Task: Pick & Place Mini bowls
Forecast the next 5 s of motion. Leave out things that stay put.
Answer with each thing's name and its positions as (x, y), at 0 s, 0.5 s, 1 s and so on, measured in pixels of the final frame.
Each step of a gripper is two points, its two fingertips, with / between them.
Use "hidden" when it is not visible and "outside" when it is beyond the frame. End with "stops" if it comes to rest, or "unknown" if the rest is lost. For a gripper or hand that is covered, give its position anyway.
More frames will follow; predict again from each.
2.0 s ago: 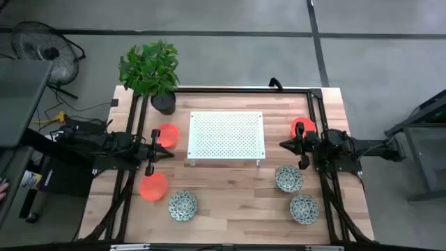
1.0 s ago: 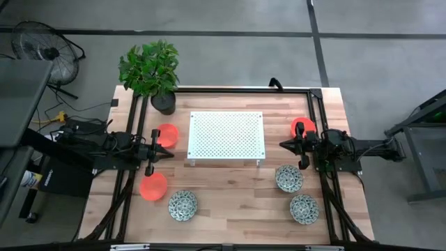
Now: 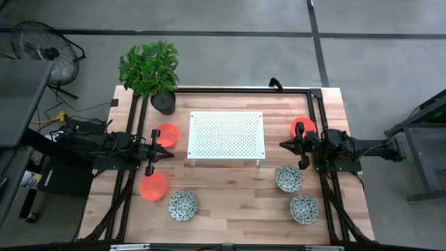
robot's right gripper: (279, 145)/(279, 145) (279, 145)/(279, 145) (279, 145)/(279, 145) (279, 143)/(279, 143) (281, 139)/(281, 139) (277, 124)/(277, 124) (284, 98)/(285, 97) (307, 119)/(311, 112) (297, 135)/(303, 131) (290, 131)/(296, 128) (288, 132)/(295, 128)

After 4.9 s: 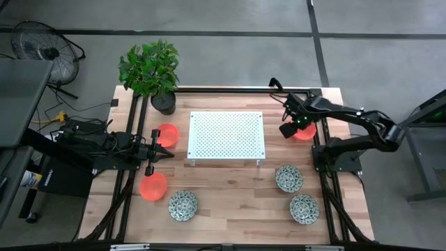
red mini bowl: (303, 129) (303, 129) (303, 129) (304, 129) (305, 128) (300, 110) (275, 103) (251, 108) (228, 114) (211, 121) (206, 126)
robot's right gripper: (289, 131)/(296, 128) (287, 135)/(293, 131) (287, 134)/(293, 131) (290, 134)/(293, 132) (294, 135)/(295, 134) (291, 116)/(291, 116) (269, 112)/(269, 112) (243, 121)/(243, 121) (232, 128)/(232, 128) (219, 134)/(219, 134) (215, 138)/(215, 138)

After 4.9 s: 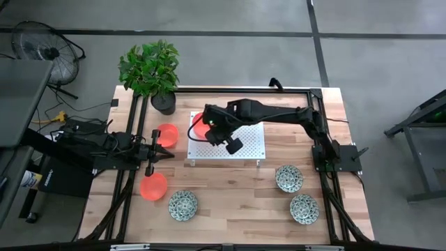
robot's right gripper: (214, 137)/(214, 137) (215, 138)/(215, 138) (214, 140)/(214, 140) (217, 141)/(217, 141) (216, 140)/(213, 137) (217, 134)/(214, 127) (243, 120)/(242, 113) (273, 142)/(273, 135) (291, 156)/(294, 151) (297, 167)/(301, 163) (292, 169)/(296, 165)

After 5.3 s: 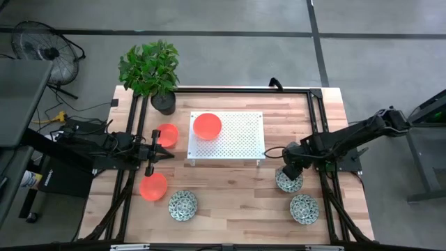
green patterned mini bowl: (289, 178) (289, 178) (290, 181) (285, 168) (264, 147) (244, 139) (244, 133) (245, 131) (244, 131) stops
robot's right gripper: (294, 171)/(298, 168) (295, 172)/(297, 170) (299, 172)/(299, 172) (296, 160)/(296, 160) (270, 135)/(270, 135) (249, 129)/(249, 129) (252, 123)/(252, 123) (253, 120)/(253, 120) (252, 122)/(252, 122) stops

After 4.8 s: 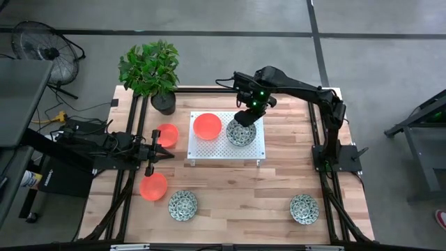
robot's right gripper: (250, 124)/(250, 124) (253, 125)/(253, 125) (254, 123)/(255, 122) (256, 117)/(259, 114) (269, 114)/(272, 110) (296, 159)/(299, 155) (298, 190)/(300, 186) (302, 197)/(302, 191) (301, 198)/(301, 193) (301, 201)/(301, 196) (302, 203)/(302, 202)

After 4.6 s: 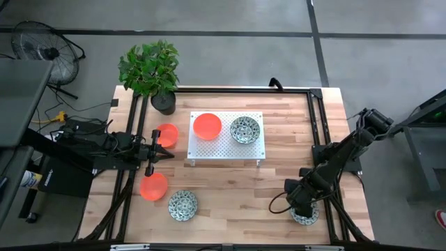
green patterned mini bowl: (305, 210) (295, 208) (286, 207) (277, 206) (272, 196) (261, 170) (255, 152) (250, 138) (246, 126) stops
robot's right gripper: (301, 201)/(301, 196) (302, 204)/(302, 203) (293, 201)/(293, 201) (283, 195)/(283, 195) (278, 185)/(278, 185) (269, 157)/(269, 157) (263, 132)/(263, 132) (259, 124)/(259, 124) (255, 114)/(255, 114) (255, 116)/(255, 116) (254, 121)/(254, 121)

